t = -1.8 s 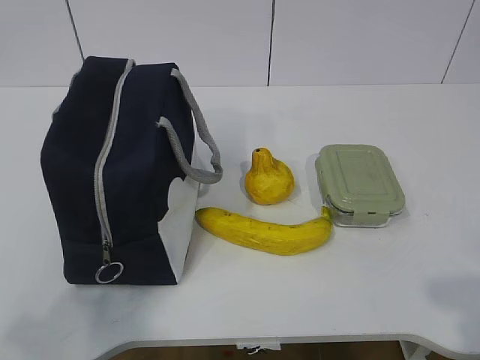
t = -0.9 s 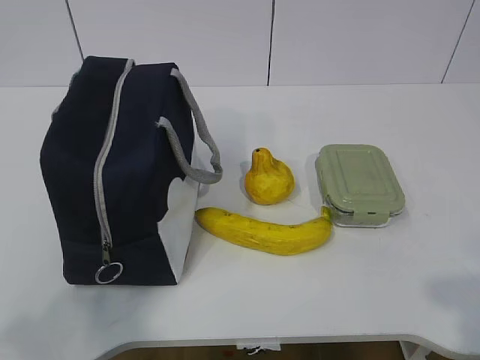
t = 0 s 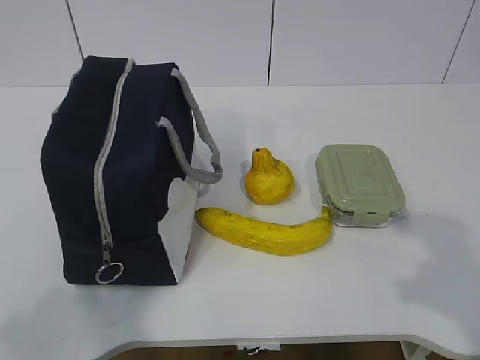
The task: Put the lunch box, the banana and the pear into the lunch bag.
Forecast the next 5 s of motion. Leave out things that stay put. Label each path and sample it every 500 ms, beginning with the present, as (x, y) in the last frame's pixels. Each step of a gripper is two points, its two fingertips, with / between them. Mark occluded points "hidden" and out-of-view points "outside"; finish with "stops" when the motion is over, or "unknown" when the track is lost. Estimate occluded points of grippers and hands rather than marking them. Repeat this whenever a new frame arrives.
robot's right gripper: outside outside (466, 176)/outside (452, 153)/(473, 156) (450, 132)/(464, 141) (436, 169)/(449, 179) (430, 162)/(455, 182) (412, 162)/(433, 184) (399, 159)/(416, 181) (392, 167)/(406, 189) (373, 170)/(387, 190)

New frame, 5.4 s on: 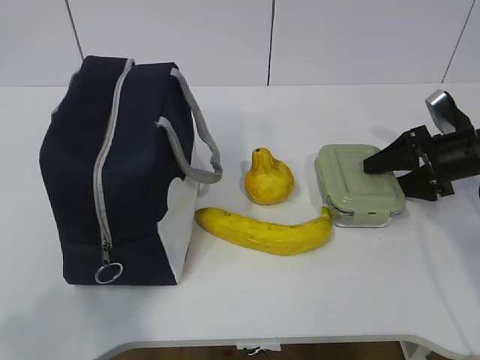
navy and white lunch bag: (121, 174) (118, 174) (115, 175) stops
glass lunch box with green lid: (360, 184) (358, 185) (355, 185) (357, 186) (370, 170) (373, 136) (360, 104) (325, 81) (254, 72) (189, 55) (141, 79)
robot's left gripper: outside outside outside outside outside outside outside outside (11, 116)/(34, 106) (57, 123)/(68, 117) (61, 121)/(63, 120)
robot's right gripper: (368, 172)/(382, 192) (370, 175)/(381, 189) (370, 175)/(380, 189) (371, 178)/(381, 193) (387, 161)/(400, 176) (405, 115)/(420, 132) (406, 70)/(419, 91) (342, 66)/(355, 88) (277, 52)/(291, 78) (220, 34)/(237, 62) (163, 46)/(183, 76)

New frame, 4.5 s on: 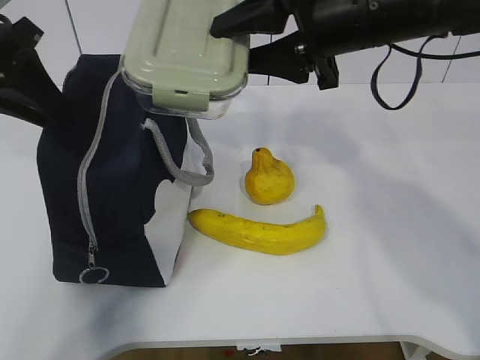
navy and white lunch bag: (114, 174) (113, 173) (114, 165) (121, 159) (125, 156) (125, 157) (124, 159) (123, 163) (125, 169) (124, 172) (123, 173)
glass lunch box with green lid: (186, 54) (140, 80) (142, 118) (141, 121) (139, 139) (135, 154) (134, 158) (136, 163) (135, 171) (134, 175) (133, 178)
robot's left gripper: (57, 122)/(67, 118) (61, 121)/(63, 120) (54, 112)/(56, 111) (63, 102)/(64, 102) (70, 96)/(71, 96) (70, 108)/(71, 108) (70, 109)/(71, 109) (60, 117)/(61, 117) (58, 119)/(60, 119) stops
robot's right gripper: (217, 34)/(235, 62) (162, 48)/(181, 78) (173, 99)/(193, 118) (181, 106)/(201, 122) (158, 117)/(179, 131) (149, 129)/(170, 142) (151, 138)/(172, 150) (151, 151)/(171, 162) (155, 162)/(174, 172) (154, 165)/(175, 176) (148, 173)/(174, 185)

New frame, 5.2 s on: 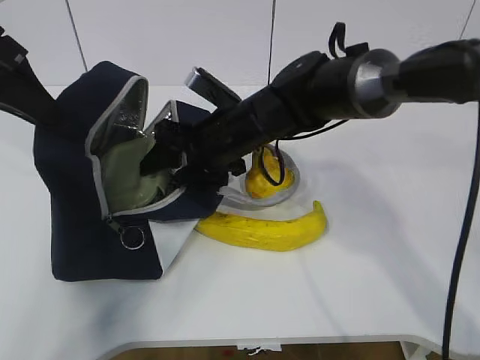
glass lunch box with green lid: (131, 182) (125, 187) (124, 188) (123, 189) (122, 190) (120, 191) stops
yellow banana: (262, 230) (262, 230) (262, 230) (262, 230) (262, 230) (262, 230) (262, 230) (262, 230) (262, 231) (270, 234) (278, 237)
robot's right gripper: (150, 167)/(178, 178) (163, 150)/(195, 155) (205, 133)/(238, 130) (231, 134)/(265, 128) (278, 198)/(293, 173) (278, 225)/(286, 197) (270, 228)/(276, 200) (266, 238)/(271, 210) (267, 249)/(271, 224) (279, 257)/(281, 242) (273, 251)/(280, 238)

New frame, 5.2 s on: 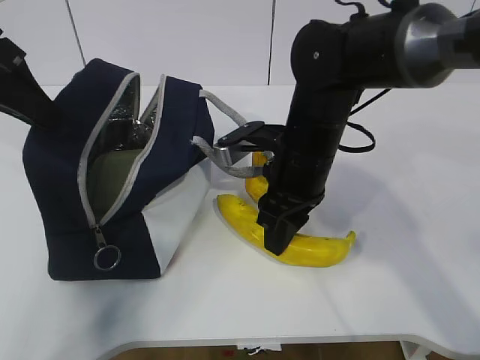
yellow banana: (282, 238) (311, 238) (275, 171) (173, 76) (137, 106) (129, 131) (122, 156) (117, 160) (113, 161) (105, 165) (105, 165)
robot's left gripper: (52, 123)/(53, 123) (52, 123)/(53, 123) (54, 122)/(55, 122) (65, 114)/(66, 114) (65, 114)/(66, 114) (65, 114)/(66, 114) (65, 114)/(66, 114) (64, 115)/(65, 115) (56, 121)/(57, 121) (40, 129)/(41, 129) (40, 129)/(41, 129)
robot's right gripper: (275, 243)/(284, 231) (304, 257)/(316, 243) (268, 190)/(285, 182) (160, 35)/(181, 51) (135, 78)/(149, 96) (133, 110)/(147, 124) (123, 115)/(150, 136) (140, 113)/(170, 127) (206, 88)/(237, 90) (267, 90)/(298, 83) (263, 140)/(290, 132)

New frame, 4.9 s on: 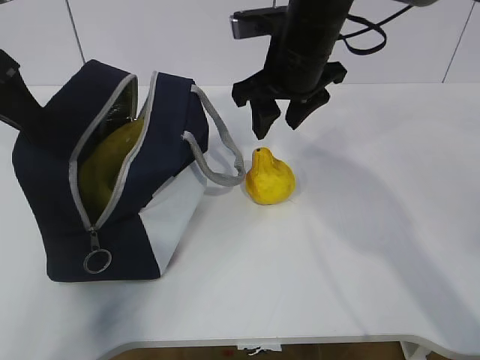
yellow pear: (269, 179) (269, 179) (269, 179) (270, 179) (272, 176) (272, 149) (225, 86) (174, 89) (148, 127) (127, 160) (122, 171)
robot's left gripper: (40, 129)/(41, 129) (39, 129)/(41, 129) (39, 129)/(40, 130) (39, 129)/(40, 130) (39, 129)/(40, 130) (39, 129)/(40, 130) (39, 129)/(40, 130) (45, 126)/(46, 126) (59, 118)/(60, 118) stops
robot's right gripper: (263, 134)/(291, 126) (258, 152)/(284, 144) (252, 154)/(278, 147) (251, 162)/(277, 155) (265, 162)/(281, 156) (266, 135)/(281, 130) (255, 46)/(273, 45) (163, 53)/(180, 62) (142, 96)/(158, 102) (137, 105)/(168, 116) (194, 76)/(226, 81)

